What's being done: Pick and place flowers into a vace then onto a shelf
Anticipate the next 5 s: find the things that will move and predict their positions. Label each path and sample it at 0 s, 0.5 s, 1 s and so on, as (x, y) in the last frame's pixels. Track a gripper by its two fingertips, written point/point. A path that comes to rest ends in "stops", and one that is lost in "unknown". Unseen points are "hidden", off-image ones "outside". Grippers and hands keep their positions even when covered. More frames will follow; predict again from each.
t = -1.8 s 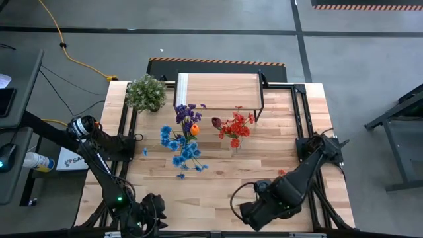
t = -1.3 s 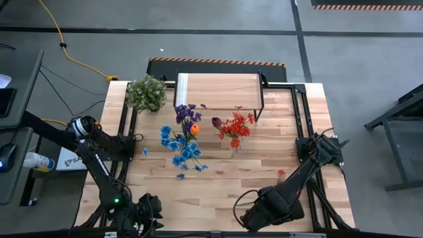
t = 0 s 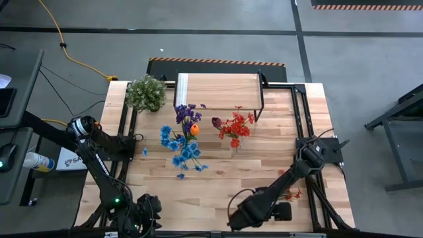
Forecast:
robot's right gripper: (268, 217)/(278, 217) (263, 211)/(273, 210) (261, 207)/(270, 203) (262, 208)/(268, 200) (269, 214)/(273, 205) (268, 213)/(271, 203) (269, 213)/(269, 203) (265, 213)/(265, 205) (267, 206)/(267, 200) (265, 204)/(265, 199) (263, 202)/(263, 196)

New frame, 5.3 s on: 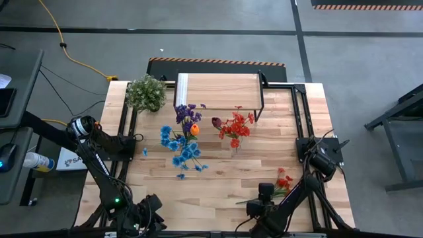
red artificial flower bunch: (278, 188) (278, 187) (278, 187) (278, 192) (277, 198) (273, 205) (263, 205) (260, 205) (262, 188) (264, 172) (268, 148)
robot's left gripper: (163, 222)/(167, 229) (163, 222)/(167, 229) (164, 223)/(167, 230) (164, 224)/(167, 231) (164, 225)/(167, 232) (164, 226)/(167, 233) (166, 233)/outside outside outside outside (179, 237)/outside
robot's right gripper: (261, 202)/(261, 196) (263, 197)/(263, 192) (261, 198)/(262, 194) (262, 197)/(262, 197) (260, 201)/(260, 201) (257, 208)/(257, 208) (248, 210)/(248, 210) (247, 212)/(247, 212) (240, 192)/(240, 192) (244, 163)/(244, 163) (268, 153)/(268, 153)

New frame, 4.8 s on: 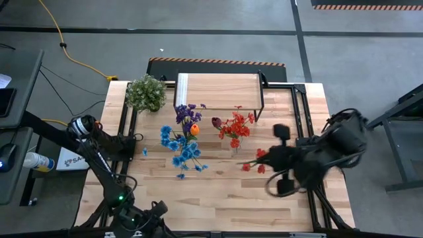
red artificial flower bunch: (266, 162) (272, 128) (279, 95) (276, 95) (272, 95) (267, 103) (260, 118) (255, 132) (253, 138) (246, 136) (241, 138)
robot's left gripper: outside (182, 234)/outside (191, 228)/(192, 233) (203, 219)/(201, 223) (202, 207)/(196, 211) (202, 197)/(195, 203) (207, 179)/(203, 186) (215, 167)/(213, 173) (218, 169)/(217, 174) (219, 176)/(217, 181) (224, 182)/(224, 188)
robot's right gripper: (257, 161)/(257, 161) (281, 133)/(281, 133) (283, 105)/(283, 105) (265, 102)/(265, 102) (258, 114)/(258, 114) (257, 116)/(257, 116) (242, 134)/(242, 134) (245, 156)/(245, 156) (247, 166)/(247, 166) (239, 165)/(239, 165) (232, 167)/(232, 167)

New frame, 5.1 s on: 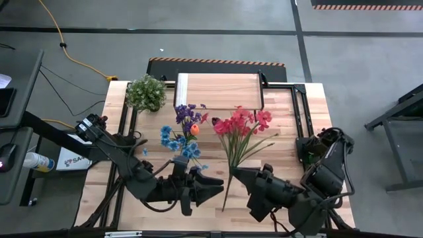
red artificial flower bunch: (240, 138) (235, 143) (233, 143) (233, 142) (234, 141) (234, 140) (233, 139) (232, 138) (232, 139) (229, 135) (226, 135)
robot's left gripper: (224, 182)/(224, 188) (224, 177)/(225, 182) (225, 178)/(226, 183) (225, 179)/(227, 184) (225, 178)/(226, 183) (226, 183)/(227, 188) (225, 180)/(227, 185) (228, 180)/(229, 183) (228, 183)/(229, 184) (228, 177)/(229, 178) (228, 179)/(229, 180)
robot's right gripper: (231, 168)/(231, 168) (230, 174)/(230, 174) (224, 173)/(224, 173) (229, 176)/(229, 176) (230, 176)/(230, 176) (228, 170)/(228, 170) (226, 167)/(226, 167) (226, 168)/(226, 168) (225, 170)/(225, 170) (230, 179)/(230, 179) (244, 185)/(245, 183)

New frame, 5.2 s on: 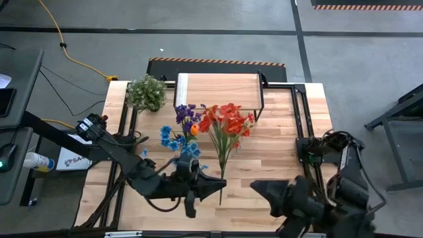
red artificial flower bunch: (224, 135) (213, 140) (207, 145) (210, 151) (211, 153) (211, 153) (211, 154) (211, 157) (211, 161) (214, 164) (217, 161)
robot's left gripper: (227, 181)/(227, 183) (221, 186)/(221, 188) (219, 185)/(219, 188) (219, 187)/(219, 190) (219, 186)/(219, 190) (219, 184)/(219, 187) (219, 184)/(219, 187) (219, 183)/(219, 186) (219, 183)/(219, 186) (219, 181)/(219, 189) (219, 177)/(219, 196)
robot's right gripper: (251, 183)/(253, 180) (271, 158)/(275, 150) (274, 161)/(276, 151) (253, 176)/(252, 166) (227, 178)/(226, 170) (224, 190)/(222, 180) (213, 189)/(211, 174) (213, 185)/(211, 175) (212, 179)/(212, 178) (213, 179)/(212, 178) (216, 177)/(216, 177)

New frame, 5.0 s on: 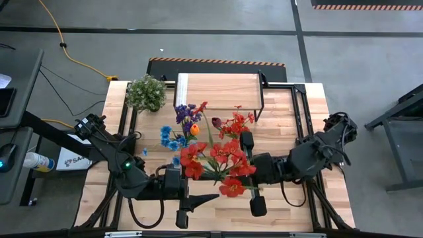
red artificial flower bunch: (217, 161) (227, 161) (246, 154) (266, 147) (286, 140) (301, 118) (300, 111) (293, 106) (285, 104) (275, 110) (268, 115)
robot's left gripper: (219, 177)/(220, 196) (206, 171)/(206, 189) (193, 179)/(192, 197) (187, 176)/(188, 192) (162, 169)/(164, 185) (155, 157)/(159, 172) (150, 149)/(154, 162) (146, 141)/(149, 154) (143, 133)/(145, 147) (141, 129)/(143, 143) (140, 129)/(142, 142)
robot's right gripper: (216, 177)/(216, 177) (227, 171)/(227, 171) (256, 158)/(256, 158) (276, 157)/(276, 157) (282, 151)/(282, 151) (293, 128)/(293, 128) (289, 123)/(289, 123) (278, 120)/(278, 120) (269, 118)/(269, 118) (259, 125)/(259, 125) (251, 127)/(251, 127)

